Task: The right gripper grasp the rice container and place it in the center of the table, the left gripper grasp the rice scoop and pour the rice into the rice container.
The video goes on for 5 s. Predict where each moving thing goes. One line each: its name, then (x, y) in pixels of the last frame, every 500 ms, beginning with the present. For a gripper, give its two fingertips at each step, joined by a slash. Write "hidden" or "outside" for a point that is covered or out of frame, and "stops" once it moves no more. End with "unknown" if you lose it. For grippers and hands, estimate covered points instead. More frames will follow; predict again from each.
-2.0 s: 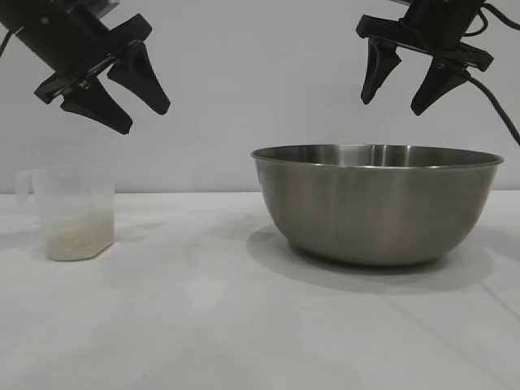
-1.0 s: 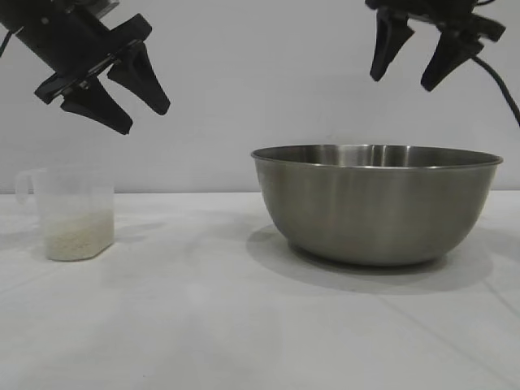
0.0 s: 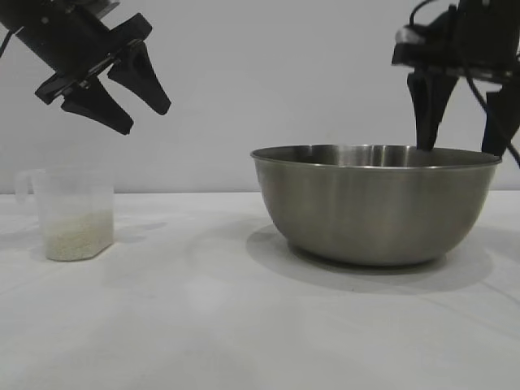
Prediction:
stainless steel bowl: (377, 204) (377, 204) (366, 201) (317, 199) (292, 202) (284, 205) (276, 208) stops
right gripper: (425, 150)/(490, 159) (454, 192)/(480, 194) (455, 190)/(466, 192) (410, 186)/(420, 188) (384, 175)/(401, 178) (372, 138)/(407, 141) (360, 101)/(414, 104) outside outside outside outside

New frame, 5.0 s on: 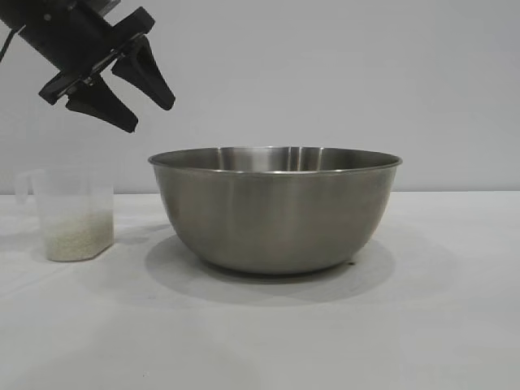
left gripper: (133, 127)/(171, 105) (133, 127)/(171, 105) (133, 127)/(171, 105) (133, 127)/(171, 105) (134, 124)/(171, 104) (86, 99)/(123, 81) (34, 71)/(70, 56) (0, 51)/(16, 39) outside outside outside

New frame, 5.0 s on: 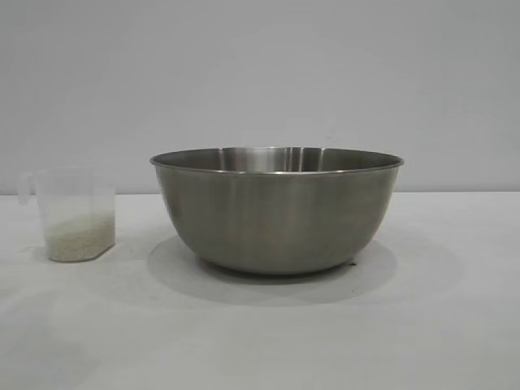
clear plastic rice scoop: (72, 213) (72, 213) (72, 213) (72, 213) (72, 213) (78, 212) (96, 211) (112, 207) (146, 133) (185, 51) (212, 40)
white rice: (80, 238) (80, 238) (80, 238) (80, 238) (80, 238) (84, 237) (99, 235) (111, 231) (145, 156) (183, 71) (208, 64)
left gripper: outside outside outside (19, 188)/(13, 173) (37, 183)/(29, 185) (52, 181)/(46, 181) (76, 180)/(69, 179) (92, 180)/(85, 178) (124, 104)/(118, 102) (162, 17)/(156, 17) (207, 3)/(204, 2)

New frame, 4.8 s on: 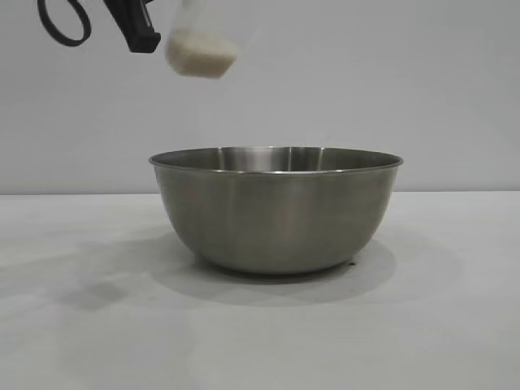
clear plastic rice scoop: (208, 34) (221, 52) (233, 70) (240, 81) (235, 98) (238, 96) (242, 60) (221, 42) (154, 35) (96, 90) (92, 174)
white rice: (201, 55) (221, 81) (240, 107) (246, 124) hidden hidden hidden hidden hidden hidden hidden
left gripper: (200, 0)/(195, 0) (221, 10)/(222, 6) (243, 21)/(248, 12) (254, 28)/(263, 16) (256, 55)/(266, 43) (260, 50)/(271, 38) (253, 17)/(258, 5) (198, 3)/(196, 1) (146, 14)/(139, 9) (92, 68)/(85, 64) (85, 151)/(79, 147)

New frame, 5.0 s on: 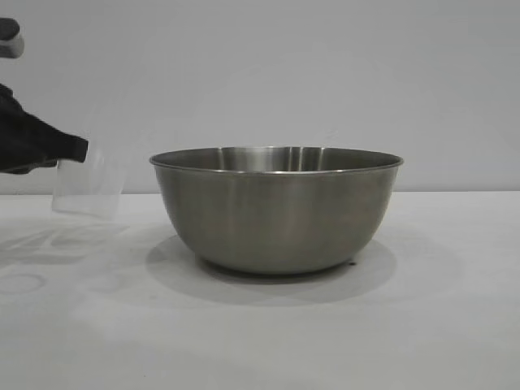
clear plastic rice scoop: (92, 174) (92, 199) (94, 206) stops
left gripper: (85, 151)/(79, 147) (66, 187)/(50, 179) (25, 247)/(19, 217) (15, 185)/(4, 173) outside outside outside outside outside outside outside

